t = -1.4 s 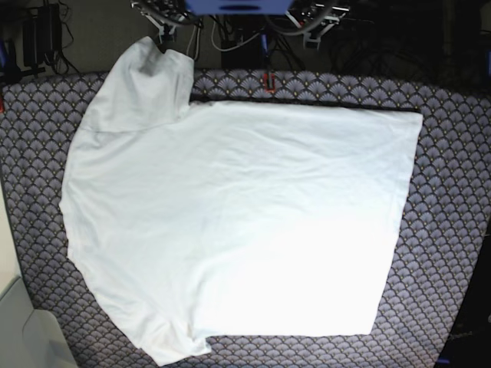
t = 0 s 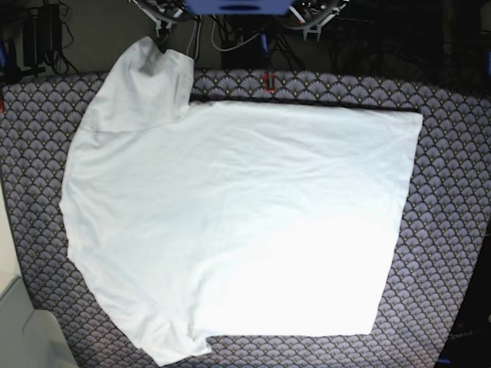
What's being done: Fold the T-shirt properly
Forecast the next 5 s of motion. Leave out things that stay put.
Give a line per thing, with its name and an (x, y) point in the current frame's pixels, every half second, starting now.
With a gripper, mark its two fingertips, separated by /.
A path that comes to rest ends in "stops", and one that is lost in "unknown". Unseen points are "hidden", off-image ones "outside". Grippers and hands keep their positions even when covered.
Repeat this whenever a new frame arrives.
robot's left gripper: (303, 4)/(302, 4) outside (348, 35)/(348, 35) (377, 65)/(358, 64) (405, 70)/(388, 73) (415, 73)/(398, 76) (415, 75)/(398, 78) (418, 80)/(401, 83) (442, 117)/(417, 125) (419, 120)/(398, 130) (420, 114)/(399, 124)
robot's right gripper: (175, 1)/(174, 1) outside (122, 28)/(121, 28) (117, 84)/(95, 88) (129, 93)/(105, 94) (122, 86)/(100, 86) (121, 85)/(100, 84) (137, 79)/(128, 79) (134, 79)/(132, 79) stops

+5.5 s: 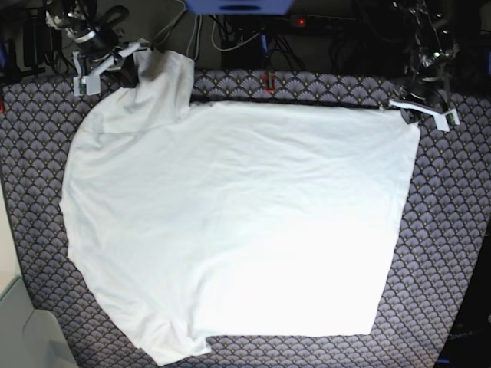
white T-shirt: (229, 209) (229, 210) (228, 225) (228, 239) (228, 252) (229, 260) stops
robot's left gripper: (407, 120)/(406, 121) (411, 130)/(409, 131) (413, 160)/(411, 161) (413, 202)/(412, 203) (398, 232)/(397, 233) (398, 258)/(396, 259) (401, 261)/(399, 261) (401, 261)/(399, 262) (401, 261)/(399, 262) (405, 243)/(388, 246) (403, 223)/(386, 226)
robot's right gripper: (136, 83)/(134, 83) (134, 94)/(132, 94) (109, 135)/(107, 135) (100, 202)/(98, 202) (94, 229)/(92, 229) (98, 235)/(97, 236) (108, 240)/(107, 241) (107, 245)/(105, 246) (105, 257)/(103, 257) (113, 244)/(100, 249) (99, 228)/(76, 235)

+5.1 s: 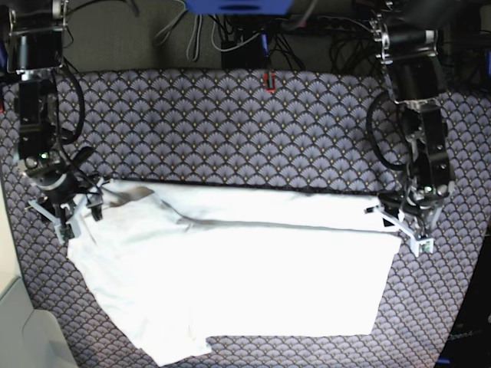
white T-shirt: (230, 263) (230, 263) (230, 263) (230, 263) (230, 263) (229, 262) (229, 262) (229, 261) (229, 255) (229, 253) (231, 257)
robot's left gripper: (402, 219)/(385, 222) (396, 207)/(380, 210) (415, 211)/(399, 216) (407, 205)/(391, 210) (398, 208)/(393, 210) (396, 210)/(394, 210) (396, 210)/(394, 210) (396, 210)/(394, 210) (398, 199)/(397, 199) (416, 213)/(414, 213) (424, 224)/(422, 225)
robot's right gripper: (101, 218)/(77, 225) (102, 212)/(79, 219) (102, 212)/(78, 219) (102, 212)/(78, 219) (89, 215)/(65, 221) (87, 193)/(65, 198) (89, 180)/(67, 185) (80, 182)/(78, 182) (78, 179)/(76, 180) (59, 186)/(57, 187) (49, 215)/(47, 216)

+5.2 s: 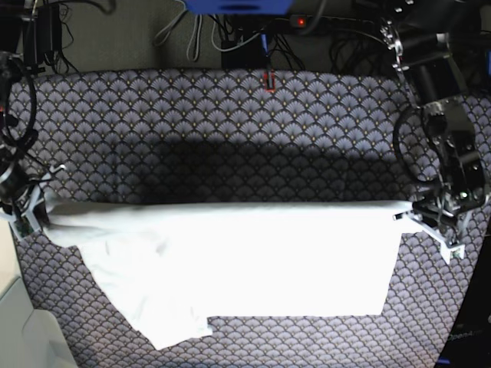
white T-shirt: (232, 260) (233, 237) (233, 214) (234, 201) (234, 195) (235, 190) stops
robot's left gripper: (423, 218)/(421, 218) (419, 184)/(418, 184) (417, 151)/(416, 151) (416, 130)/(414, 130) (417, 119)/(415, 120) (432, 117)/(413, 118) (457, 135)/(437, 137) (458, 232)/(439, 240) (420, 264)/(401, 269) (410, 269)/(393, 275) (409, 253)/(392, 258)
robot's right gripper: (46, 224)/(44, 225) (55, 168)/(54, 169) (70, 119)/(68, 120) (69, 111)/(67, 112) (69, 110)/(67, 111) (79, 94)/(60, 105) (46, 109)/(27, 119) (74, 226)/(52, 239) (100, 267)/(80, 275) (111, 261)/(91, 267) (121, 259)/(101, 265)

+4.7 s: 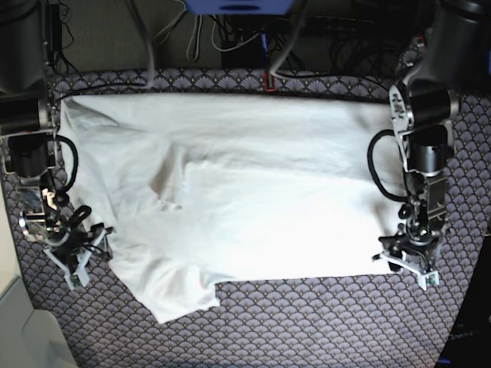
robot's left gripper: (410, 264)/(392, 269) (414, 253)/(396, 258) (412, 251)/(394, 257) (411, 248)/(394, 253) (411, 248)/(394, 254) (418, 274)/(400, 280) (410, 255)/(392, 262) (406, 243)/(389, 250) (400, 244)/(398, 245) (401, 253)/(399, 253) (401, 255)/(399, 255)
robot's right gripper: (111, 257)/(92, 263) (124, 259)/(104, 265) (112, 258)/(91, 261) (123, 245)/(103, 251) (119, 246)/(114, 248) (114, 247)/(113, 247) (114, 246)/(113, 247) (115, 246)/(113, 247) (115, 247)/(113, 247) (117, 256)/(115, 257) (117, 255)/(115, 256)

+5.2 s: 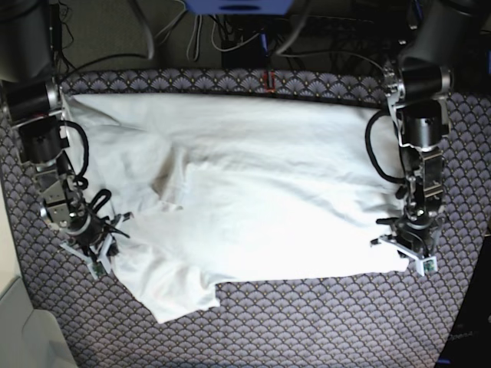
white T-shirt: (236, 191) (234, 188) (233, 186) (233, 180) (234, 170) (233, 165) (232, 158) (232, 155) stops
robot's left gripper: (401, 255)/(399, 256) (400, 254)/(398, 255) (404, 257)/(402, 257) (406, 255)/(404, 256) (414, 239)/(413, 240) (422, 230)/(420, 231) (423, 205)/(421, 206) (422, 192)/(419, 193) (428, 175)/(409, 179) (430, 174)/(410, 178) (432, 171)/(404, 176)
robot's right gripper: (118, 250)/(116, 251) (101, 248)/(99, 249) (104, 231)/(102, 232) (93, 216)/(91, 217) (88, 194)/(86, 195) (95, 169)/(93, 170) (92, 163)/(90, 164) (94, 148)/(92, 149) (100, 143)/(86, 152) (66, 162)/(48, 169) (135, 215)/(119, 230)

